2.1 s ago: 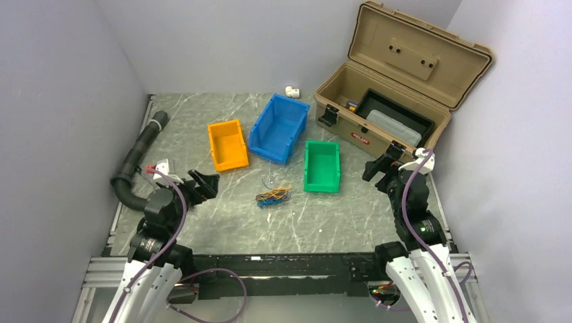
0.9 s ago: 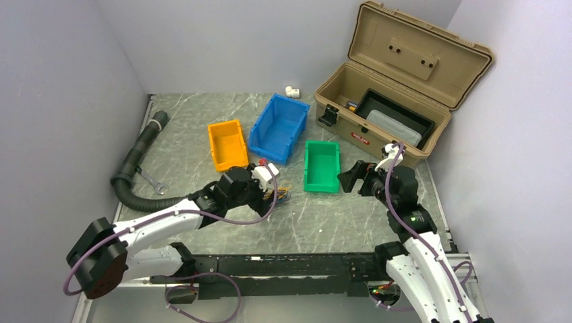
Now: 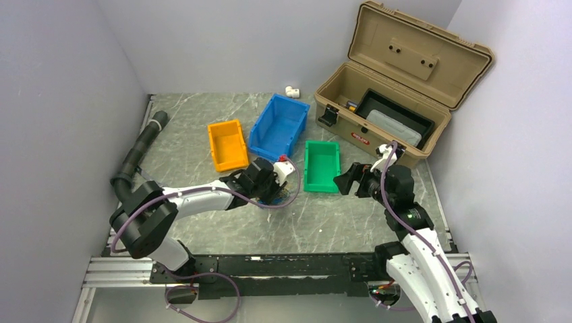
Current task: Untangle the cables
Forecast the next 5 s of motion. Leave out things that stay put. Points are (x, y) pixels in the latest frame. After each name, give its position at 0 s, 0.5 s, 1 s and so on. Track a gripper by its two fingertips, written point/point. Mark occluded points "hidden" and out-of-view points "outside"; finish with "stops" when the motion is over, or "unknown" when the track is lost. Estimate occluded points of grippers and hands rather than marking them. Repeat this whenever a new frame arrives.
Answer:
tangled bundle of orange, blue and dark cables: (275, 195) (280, 193) (288, 191) (294, 188) (297, 189) (297, 185) (304, 184) (306, 193) (302, 200) (301, 194) (299, 193)
thin blue cable: (273, 202) (278, 201) (288, 199) (295, 196) (299, 196) (308, 191) (323, 189) (323, 195) (313, 200) (308, 194) (305, 190)
thin dark purple cable: (275, 195) (280, 193) (288, 192) (293, 191) (297, 191) (300, 186) (309, 184) (309, 193) (304, 201) (302, 194) (299, 193)
robot's left gripper: (275, 190)/(279, 195) (281, 188)/(281, 188) (288, 185)/(288, 185) (294, 183)/(294, 183) (301, 186)/(301, 186) (263, 166)/(263, 166) (239, 179)/(239, 179) (246, 184)/(246, 184) (267, 187)/(281, 201) (296, 184)/(307, 200) (281, 178)/(281, 178)
robot's right gripper: (335, 178)/(356, 178) (326, 180)/(346, 178) (317, 186)/(331, 177) (309, 197)/(316, 185) (304, 193)/(305, 191) (329, 177)/(329, 177) (346, 178)/(346, 179) (339, 181)/(339, 181) (317, 186)/(317, 186) (313, 181)/(313, 181) (342, 176)/(342, 176)

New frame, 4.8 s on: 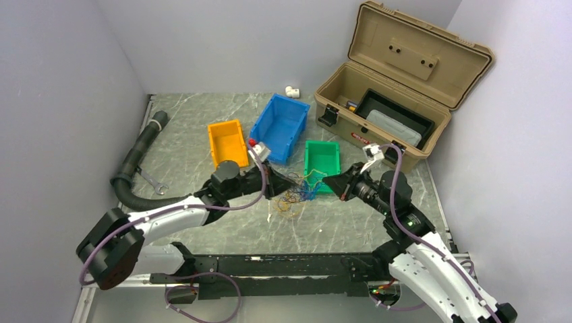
tangled bundle of orange, blue and dark cables: (299, 192) (299, 196) (305, 202) (314, 207) (308, 203) (302, 197) (294, 194) (287, 192) (275, 190) (281, 200) (287, 210)
thin blue cable: (306, 190) (305, 191) (309, 194) (316, 195) (310, 194) (302, 193) (295, 189) (288, 186) (277, 181) (284, 192) (290, 202)
thin dark purple cable: (299, 192) (299, 195) (305, 199) (312, 203) (307, 201) (300, 198) (293, 194) (287, 190) (275, 186) (282, 196) (288, 205)
robot's left gripper: (295, 182)/(295, 182) (268, 183)/(268, 183) (273, 185)/(284, 198) (299, 184)/(311, 201) (307, 200)/(307, 200) (288, 198)/(288, 198) (291, 200)/(291, 200) (293, 200)/(293, 200) (257, 178)/(257, 178) (259, 186)/(259, 186) (280, 197)/(280, 197)
robot's right gripper: (325, 177)/(325, 177) (352, 176)/(352, 176) (324, 178)/(325, 178) (320, 176)/(320, 176) (350, 165)/(350, 165) (345, 163)/(361, 161) (308, 205)/(316, 194) (307, 199)/(307, 198) (349, 176)/(349, 176) (334, 178)/(344, 177) (305, 208)/(309, 191)

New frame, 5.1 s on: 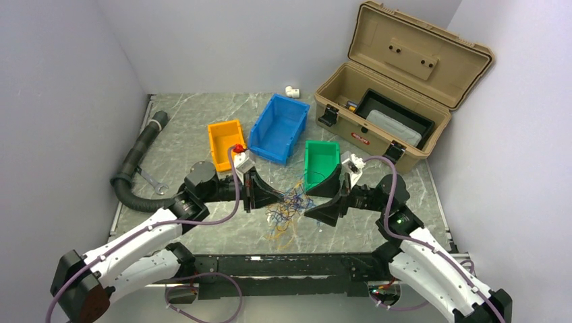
tangled bundle of orange, blue and dark cables: (288, 211) (288, 204) (281, 193) (272, 204) (279, 217) (280, 217) (287, 221) (290, 222) (294, 223) (294, 229) (290, 226)
thin blue cable: (291, 204) (289, 200) (281, 191) (270, 203) (277, 209) (279, 208) (288, 194) (308, 147) (328, 100) (336, 102) (309, 139)
thin dark purple cable: (289, 206) (289, 200) (284, 187) (275, 198) (284, 216) (286, 216) (294, 220) (298, 221) (302, 222) stops
robot's left gripper: (284, 198)/(284, 198) (289, 196)/(289, 196) (248, 174)/(248, 174) (258, 182)/(258, 182) (272, 194)/(272, 194) (276, 192)/(276, 192) (273, 183)/(282, 199) (282, 166)/(292, 185) (303, 194)/(313, 206) (279, 201)/(289, 207) (256, 182)/(269, 187)
robot's right gripper: (304, 212)/(305, 193) (299, 195)/(299, 195) (351, 179)/(351, 179) (313, 192)/(328, 181) (292, 200)/(300, 183) (288, 198)/(292, 184) (299, 170)/(299, 170) (298, 135)/(299, 135) (329, 72)/(329, 72) (400, 66)/(400, 66) (367, 90)/(368, 90)

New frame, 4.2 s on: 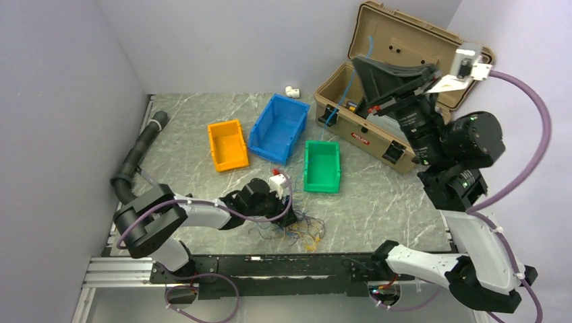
tangled bundle of orange, blue and dark cables: (297, 230) (292, 228) (288, 225) stops
thin blue cable: (349, 83) (323, 119) (297, 156) (274, 186) (270, 187) (271, 179) (318, 88) (332, 79) (331, 105) (329, 122) hidden
robot's left gripper: (289, 212)/(299, 220) (262, 187)/(278, 194) (257, 172)/(267, 176) (264, 176)/(273, 182) (268, 176)/(276, 182) (265, 172)/(276, 178) (249, 185)/(263, 188) (252, 183)/(266, 187) stops
robot's right gripper: (357, 56)/(357, 56) (401, 77)/(401, 77) (325, 119)/(325, 119) (285, 177)/(289, 167) (272, 196)/(277, 181) (275, 178)/(275, 178) (324, 85)/(324, 85) (334, 78)/(334, 78) (333, 103)/(334, 103) (330, 127)/(330, 127) (330, 162)/(330, 162)

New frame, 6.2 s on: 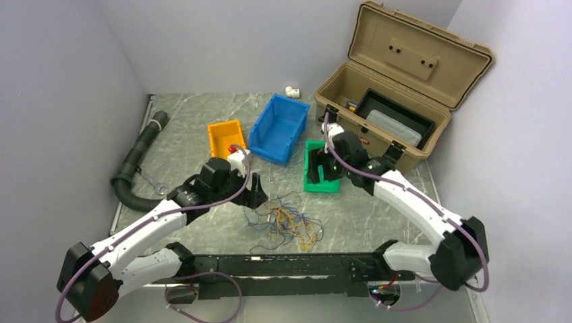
thin dark purple cable: (298, 225) (298, 225) (298, 225) (298, 225) (298, 225) (298, 225) (298, 225) (298, 225) (301, 227) (299, 218) (313, 199)
robot's left gripper: (248, 190)/(267, 198) (256, 199)/(273, 209) (264, 202)/(280, 210) (274, 204)/(278, 206) (259, 197)/(259, 197) (256, 198)/(260, 199) (269, 204)/(284, 211) (274, 210)/(287, 213) (282, 212)/(282, 212) (278, 212)/(278, 212) (273, 210)/(273, 210)
robot's right gripper: (308, 175)/(327, 169) (297, 224)/(310, 214) (293, 221)/(302, 213) (298, 210)/(298, 209) (312, 178)/(313, 177) (294, 210)/(310, 199) (288, 226)/(300, 213) (289, 226)/(296, 217) (297, 223)/(297, 222) (298, 206)/(298, 206) (321, 167)/(321, 167)

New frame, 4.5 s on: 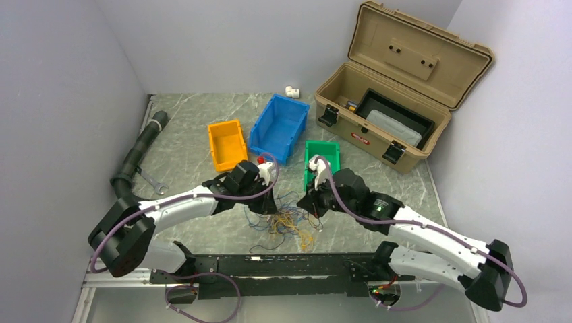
tangled bundle of orange, blue and dark cables: (284, 223) (290, 217) (291, 212) (302, 211) (309, 211) (309, 212) (308, 212) (305, 216) (280, 217) (265, 215) (266, 218)
thin dark purple cable: (299, 218) (314, 197) (341, 181) (328, 177) (315, 161) (316, 157) (322, 158) (361, 167) (387, 157) (366, 178) (345, 167)
robot's left gripper: (278, 212)/(278, 212) (271, 209)/(271, 209) (246, 194)/(246, 194) (262, 197)/(270, 203) (283, 181)/(295, 199) (301, 173)/(312, 192) (314, 187)/(314, 187) (272, 208)/(272, 208) (224, 198)/(224, 198) (212, 189)/(213, 189) (239, 180)/(263, 195)
robot's right gripper: (298, 203)/(298, 203) (326, 164)/(326, 163) (379, 157)/(379, 157) (339, 140)/(340, 140) (321, 130)/(321, 130) (323, 128)/(323, 128) (332, 130)/(332, 130) (401, 123)/(401, 123) (432, 134)/(432, 134) (396, 146)/(396, 146) (352, 142)/(352, 142)

